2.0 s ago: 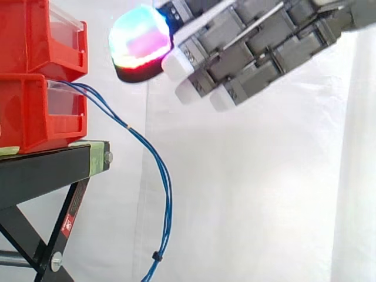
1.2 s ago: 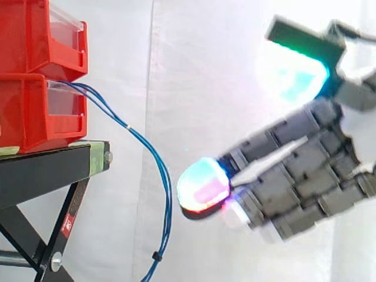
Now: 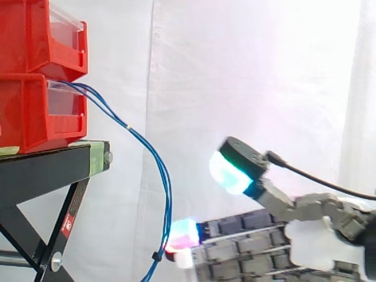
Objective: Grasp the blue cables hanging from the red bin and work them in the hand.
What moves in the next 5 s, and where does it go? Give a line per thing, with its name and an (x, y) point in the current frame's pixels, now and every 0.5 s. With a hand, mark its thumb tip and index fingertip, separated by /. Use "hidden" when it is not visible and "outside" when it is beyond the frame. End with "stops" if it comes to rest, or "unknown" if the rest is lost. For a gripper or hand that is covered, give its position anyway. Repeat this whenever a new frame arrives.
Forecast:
blue cable bundle: (157, 161) (155, 162) (156, 162) (160, 162) (172, 168) (203, 153) (257, 122) (263, 118) (270, 113) (267, 102) (261, 92)
five-fingered robot hand: (221, 171)/(175, 236) (183, 161)/(146, 223) (185, 153)/(153, 213) (147, 113)/(118, 184) (155, 127)/(130, 204) (185, 105)/(154, 188) (241, 82)/(204, 162) (247, 80)/(216, 145) (253, 77)/(228, 127) (243, 54)/(221, 100) (230, 54)/(216, 80)

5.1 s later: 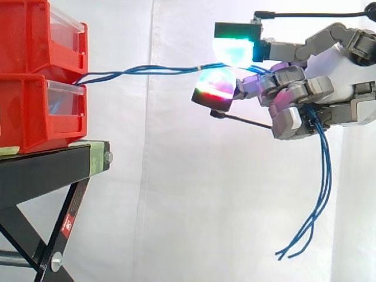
blue cable bundle: (260, 90) (260, 89) (252, 82) (251, 82) (250, 82) (250, 81) (251, 77) (252, 73) (253, 65) (242, 49) (241, 52)
five-fingered robot hand: (228, 56)/(216, 77) (227, 49)/(214, 75) (220, 53)/(210, 70) (220, 50)/(207, 70) (218, 48)/(203, 71) (216, 44)/(201, 70) (215, 39)/(201, 67) (215, 35)/(202, 62) (213, 29)/(202, 53) (205, 14)/(195, 36) (207, 18)/(195, 38)

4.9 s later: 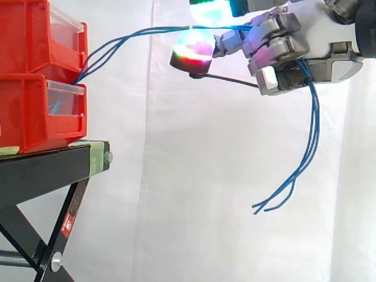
blue cable bundle: (244, 51) (239, 58) (240, 63) (238, 64) (244, 73) (245, 69) (240, 46) (247, 45) (245, 46) (243, 44) (240, 40)
five-fingered robot hand: (207, 17)/(195, 37) (206, 28)/(190, 43) (206, 25)/(184, 47) (210, 8)/(187, 52) (212, 24)/(194, 66) (211, 40)/(197, 64) (202, 13)/(189, 42) (204, 22)/(188, 43) (204, 25)/(188, 45) (200, 18)/(187, 40) (197, 13)/(184, 36)

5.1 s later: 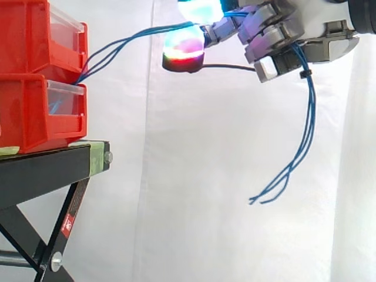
blue cable bundle: (240, 39) (241, 39) (239, 38) (240, 38) (239, 37) (242, 38) (243, 40) (244, 40) (242, 37) (240, 35) (238, 30)
five-fingered robot hand: (196, 12)/(183, 36) (197, 15)/(183, 36) (196, 10)/(183, 34) (199, 12)/(182, 34) (206, 0)/(182, 33) (204, 0)/(188, 28) (200, 2)/(194, 24) (200, 5)/(193, 26) (199, 3)/(189, 23) (198, 2)/(186, 20) (200, 0)/(186, 14)

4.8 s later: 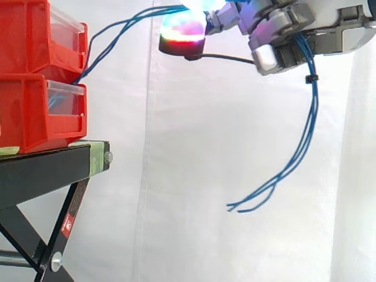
blue cable bundle: (239, 33) (236, 27) (237, 25) (240, 29) (240, 32) (241, 35) (241, 36) (239, 35) (241, 35) (239, 31) (243, 31)
five-fingered robot hand: (198, 1)/(183, 18) (202, 0)/(190, 7) (203, 0)/(192, 2) (200, 0)/(187, 6) (202, 1)/(185, 12) (205, 3)/(183, 18) (205, 5)/(182, 20) (204, 2)/(181, 19) (208, 5)/(182, 18) (206, 0)/(184, 8) (209, 0)/(188, 7)

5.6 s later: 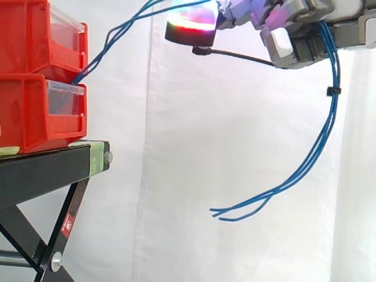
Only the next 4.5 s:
blue cable bundle: (248, 31) (248, 31) (250, 31) (252, 33) (252, 34) (254, 35) (255, 36) (253, 35) stops
five-fingered robot hand: (212, 0)/(193, 6) (213, 0)/(193, 6) (219, 0)/(196, 6) (222, 0)/(197, 9) (222, 1)/(198, 9) (225, 3)/(199, 10) (227, 2)/(201, 9) (223, 1)/(202, 4) (223, 4)/(201, 4) (224, 9)/(199, 3)

